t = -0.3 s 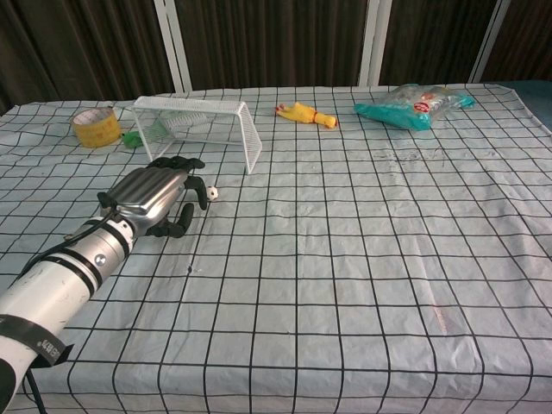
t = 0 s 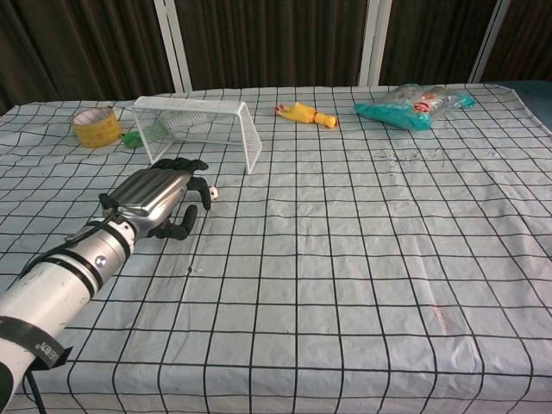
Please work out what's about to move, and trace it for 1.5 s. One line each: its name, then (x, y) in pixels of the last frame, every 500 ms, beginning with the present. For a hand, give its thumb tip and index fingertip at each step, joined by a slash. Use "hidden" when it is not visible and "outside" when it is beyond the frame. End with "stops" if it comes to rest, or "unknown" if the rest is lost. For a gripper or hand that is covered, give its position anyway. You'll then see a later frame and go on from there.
small soccer ball: (211, 193) (220, 182) (222, 157) (206, 141)
robot hand: (193, 207)/(208, 209) (191, 194)/(208, 174) (171, 167)/(182, 130) outside

